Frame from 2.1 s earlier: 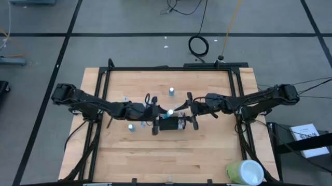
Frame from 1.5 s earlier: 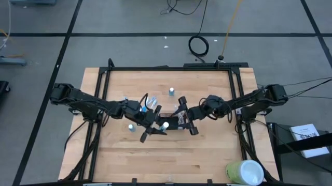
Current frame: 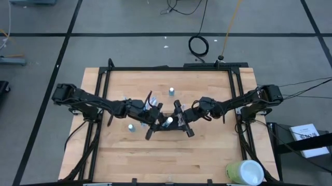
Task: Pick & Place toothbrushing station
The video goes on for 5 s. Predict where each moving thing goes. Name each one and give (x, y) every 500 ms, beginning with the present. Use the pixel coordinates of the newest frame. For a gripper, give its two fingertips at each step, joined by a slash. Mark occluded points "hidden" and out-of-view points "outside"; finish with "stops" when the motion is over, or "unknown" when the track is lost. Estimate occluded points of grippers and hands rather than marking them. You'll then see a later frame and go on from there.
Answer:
small blue mouthwash bottle: (168, 122) (166, 125) (163, 126) (155, 117) (155, 116) (155, 114) (155, 112) stops
left gripper: (169, 122)/(168, 128) (168, 126)/(168, 132) (165, 126)/(166, 132) (158, 116)/(159, 122) (158, 115)/(159, 121) (158, 113)/(159, 119) (158, 111)/(159, 118) stops

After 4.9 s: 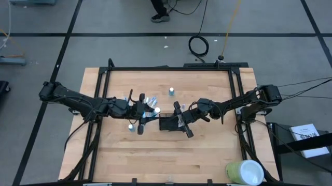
small blue mouthwash bottle: (155, 112) (156, 104) (156, 101) (157, 102) (157, 102) (156, 101) (156, 101) (157, 103) (161, 110) (166, 117) (168, 120)
left gripper: (158, 111)/(159, 118) (161, 105)/(162, 111) (161, 102)/(162, 107) (161, 103)/(162, 108) (161, 103)/(161, 108) (160, 101)/(161, 106) (160, 101)/(161, 106) (161, 103)/(162, 108) (164, 109)/(165, 114) (168, 116)/(168, 120) (170, 118)/(170, 122)

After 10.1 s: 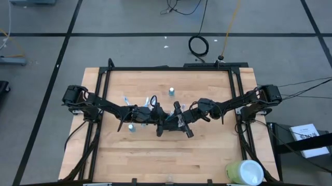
left gripper: (171, 115)/(172, 119) (171, 115)/(172, 119) (171, 116)/(172, 120) (172, 118)/(172, 123) (174, 118)/(174, 122) (175, 117)/(176, 122) (176, 115)/(176, 125) (174, 116)/(174, 127) (169, 113)/(169, 125) (162, 94)/(164, 103) (166, 89)/(168, 97)

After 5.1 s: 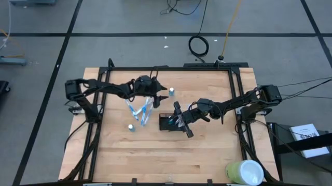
small blue mouthwash bottle: (171, 92) (171, 92) (171, 92) (169, 92) (168, 96) (169, 106) (170, 116) (171, 119) (172, 121) stops
left gripper: (168, 89)/(169, 97) (174, 85)/(175, 93) (174, 87)/(175, 94) (172, 88)/(173, 93) (171, 93)/(171, 97) (172, 104)/(171, 108) (173, 115)/(171, 119) (173, 117)/(172, 121) (174, 119)/(172, 123) stops

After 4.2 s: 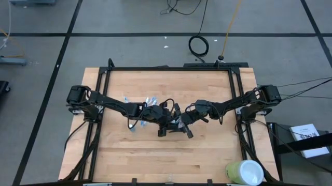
left gripper: (174, 120)/(173, 124) (174, 120)/(172, 124) (173, 119)/(171, 124) (173, 119)/(171, 126) (171, 112)/(169, 123) (161, 107)/(161, 119) (149, 114)/(153, 123) (132, 122)/(137, 131) (132, 121)/(136, 129) (132, 123)/(135, 130) (132, 124)/(134, 129)

